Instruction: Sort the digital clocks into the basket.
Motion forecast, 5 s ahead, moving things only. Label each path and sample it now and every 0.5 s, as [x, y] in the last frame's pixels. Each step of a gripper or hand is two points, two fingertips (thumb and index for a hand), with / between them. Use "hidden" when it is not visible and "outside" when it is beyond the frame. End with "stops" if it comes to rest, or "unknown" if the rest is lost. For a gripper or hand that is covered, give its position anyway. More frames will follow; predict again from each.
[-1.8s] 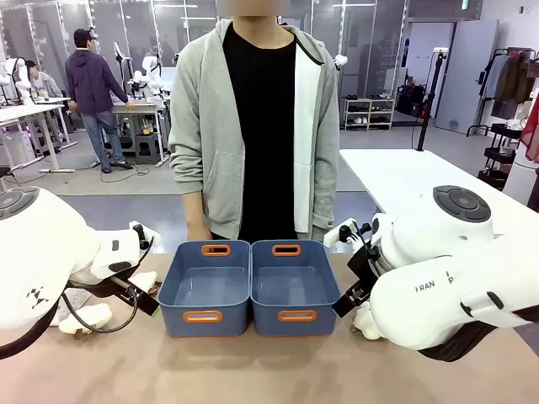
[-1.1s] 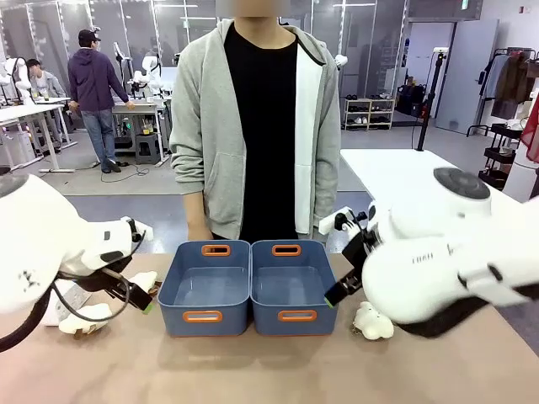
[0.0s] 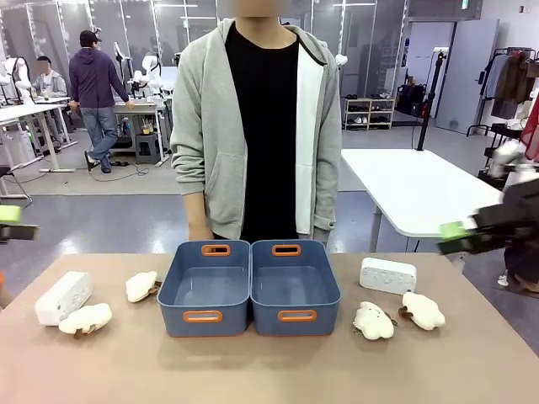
cream plush keychain: [142, 286] [142, 286] [142, 286] [142, 286] [150, 279] [157, 226] [211, 298] [211, 293] stops
hand on the left: [211, 246]/[203, 256] [209, 245]/[201, 256] [203, 241]/[194, 252] [167, 242]/[161, 254] [168, 269]/[157, 284] [169, 222]/[154, 227] [225, 287]/[216, 305] [227, 266]/[219, 282] [229, 244]/[220, 255] [210, 244]/[202, 254] [219, 242]/[212, 253]
hand on the right: outside outside outside outside [320, 249]/[323, 257] [334, 251]/[339, 260] [327, 245]/[329, 254] [319, 239]/[322, 247] [320, 243]/[324, 253] [323, 246]/[328, 256] [332, 248]/[336, 258]
robot's left gripper: [8, 219]/[27, 234] outside outside stops
robot's right gripper: [445, 250]/[449, 233] [537, 260]/outside outside outside outside outside outside [532, 240]/[528, 236] [469, 238]/[466, 262] [459, 243]/[455, 266] [445, 242]/[441, 265]

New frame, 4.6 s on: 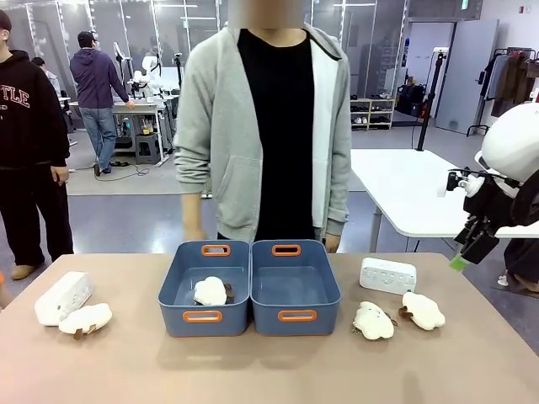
white digital clock: [388, 276] [388, 276] [388, 276] [388, 276] [388, 276] [388, 276] [388, 269] [387, 252] [404, 255] [435, 277] [435, 275]
cream plush keychain: [423, 311] [423, 311] [423, 311] [423, 311] [423, 311] [423, 311] [423, 311] [423, 311] [420, 310] [396, 291] [329, 241]
hand on the left: [205, 245]/[198, 255] [222, 242]/[215, 252] [231, 241]/[224, 252] [215, 246]/[207, 257] [193, 251]/[184, 262] [210, 248]/[202, 259] [221, 247]/[213, 258] [227, 244]/[219, 255] [231, 240]/[223, 251] [236, 239]/[229, 250] [239, 241]/[231, 252]
hand on the right: [324, 247]/[328, 257] [334, 248]/[338, 258] [332, 249]/[336, 259] [312, 249]/[316, 259] [300, 249]/[304, 259] [315, 250]/[319, 260] [328, 249]/[331, 259] [354, 260]/[367, 267] [381, 284]/[401, 288] [378, 288]/[397, 293] [324, 232]/[330, 242]
robot's right gripper: [459, 244]/[455, 267] [433, 242]/[429, 265] [401, 247]/[400, 269] [400, 258]/[399, 278] [395, 269]/[395, 288] [395, 285]/[395, 290] [395, 275]/[395, 285] [399, 250]/[400, 259] [388, 259]/[391, 272] [453, 277]/[461, 298] [437, 281]/[446, 302]

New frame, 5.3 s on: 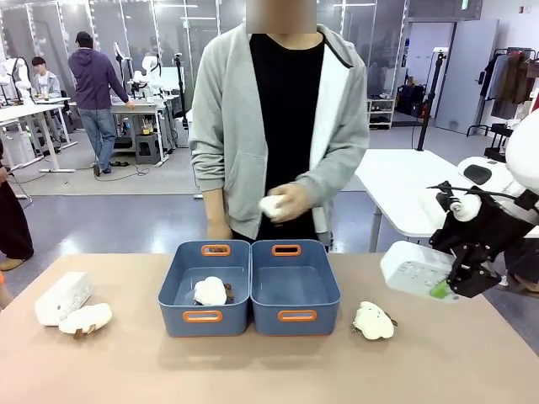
white digital clock: [424, 272] [344, 253] [291, 265] [295, 277] [302, 291] stops
cream plush keychain: [275, 206] [223, 272] stops
cream plush keychain: [86, 319] [86, 319] [86, 319] [86, 319] [86, 319] [86, 319] [86, 319] [86, 319] [88, 318] [90, 318] [101, 312]
hand on the left: [232, 241]/[224, 252] [205, 240]/[199, 251] [216, 248]/[211, 258] [216, 248]/[208, 259] [239, 240]/[233, 251] [243, 235]/[235, 247] [230, 236]/[223, 247] [200, 243]/[192, 255] [171, 265]/[155, 282] [141, 287]/[119, 308] [125, 299]/[100, 324]
hand on the right: [279, 193]/[271, 207] [221, 232]/[206, 236] outside outside [334, 246]/[338, 256] [341, 253]/[346, 261] [338, 253]/[343, 263] outside outside outside [307, 243]/[311, 252]
robot's right gripper: [426, 275]/[436, 296] [352, 256]/[358, 274] [298, 268]/[299, 282] [302, 280]/[302, 292] [305, 276]/[305, 296] [303, 266]/[304, 288] [303, 270]/[304, 292] [303, 268]/[303, 290] [318, 232]/[316, 250] [419, 244]/[419, 244] outside

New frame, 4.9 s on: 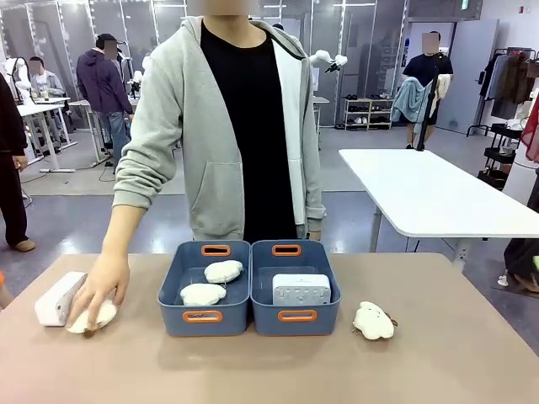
cream plush keychain: [92, 317] [136, 293] [159, 262] [177, 213] [203, 253] [227, 282] [233, 288] stops
hand on the left: [117, 304]/[90, 329] [156, 280]/[138, 303] [171, 251]/[161, 272] [186, 199]/[170, 216] [216, 229]/[199, 247] [233, 234]/[222, 249] [223, 232]/[217, 243] [216, 241]/[209, 252] [215, 245]/[207, 256] [229, 241]/[221, 252] [243, 239]/[237, 249]
hand on the right: [307, 242]/[310, 252] [311, 247]/[314, 256] [318, 252]/[322, 261] [323, 252]/[327, 262] [329, 251]/[333, 260] [338, 252]/[342, 261] [330, 249]/[335, 259] [321, 245]/[326, 256] [321, 244]/[326, 256] [324, 250]/[329, 260] [337, 243]/[338, 255]
robot's left gripper: outside outside outside outside outside outside outside outside outside [20, 253]/outside [54, 281]/[18, 282]
robot's right gripper: [528, 278]/[529, 262] [537, 295]/outside stops

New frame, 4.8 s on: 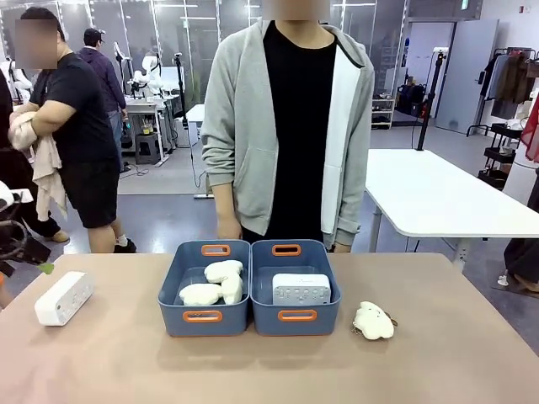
white digital clock: [64, 299] [64, 299] [64, 299] [65, 298] [57, 288] [38, 264] [19, 240] [30, 228] [88, 223] [87, 222] [111, 215]
cream plush keychain: [373, 321] [373, 321] [373, 321] [371, 306] [343, 294] [276, 286] [209, 277] [207, 280] [207, 275] stops
hand on the left: [240, 238]/[233, 249] [248, 239]/[242, 249] [250, 236]/[243, 245] [249, 235]/[242, 244] [242, 234]/[235, 244] [226, 234]/[219, 245] [210, 234]/[203, 245] [211, 235]/[204, 246] [230, 240]/[222, 251] [248, 243]/[241, 254] [237, 246]/[230, 256]
hand on the right: [333, 252]/[338, 262] [343, 231]/[338, 246] [362, 275]/[376, 292] [360, 283]/[371, 295] [332, 283]/[338, 294] [269, 275]/[264, 288] [205, 266]/[190, 282] [205, 263]/[189, 274] [294, 211]/[286, 216] [351, 240]/[353, 247] [334, 238]/[335, 247]
robot's left gripper: [42, 272]/[4, 274] [60, 292]/[25, 293] [69, 310]/[43, 309] [68, 312]/[52, 311] [66, 309]/[51, 308] [40, 272]/[21, 272] [24, 253]/[4, 254] [34, 241]/[16, 241] [91, 237]/[77, 232] [86, 238]/[72, 233] [97, 235]/[84, 228]

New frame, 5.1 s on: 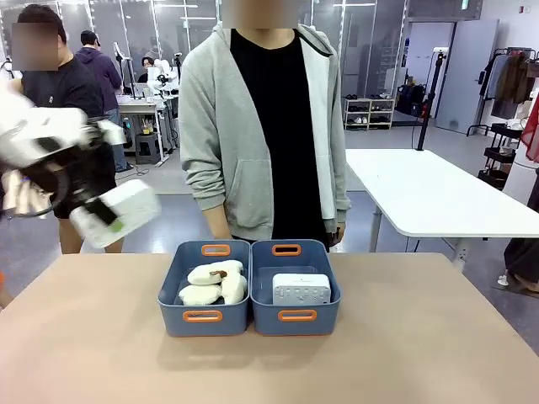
white digital clock: [115, 213] [240, 202] [284, 223] [294, 245] [294, 260] [294, 266] [292, 270] stops
hand on the left: [235, 247]/[228, 257] [217, 246]/[211, 257] [222, 245]/[215, 256] [238, 240]/[231, 251] [244, 239]/[237, 250] [230, 240]/[222, 251] [216, 241]/[209, 252] [210, 242]/[203, 253] [216, 242]/[208, 252] stops
hand on the right: [331, 238]/[332, 247] [331, 239]/[334, 247] [329, 244]/[332, 252] [338, 249]/[342, 257] [342, 252]/[346, 260] [334, 252]/[338, 261] [324, 252]/[327, 261] [319, 252]/[322, 261] [321, 252]/[325, 261] stops
robot's left gripper: [118, 229]/[107, 219] [233, 214]/[231, 200] [273, 231]/[276, 216] [287, 253]/[288, 239] [286, 267]/[285, 254] [288, 267]/[286, 247] [286, 266]/[284, 244] [287, 267]/[284, 245] [287, 266]/[284, 244] [281, 242]/[274, 225] [256, 244]/[246, 239]

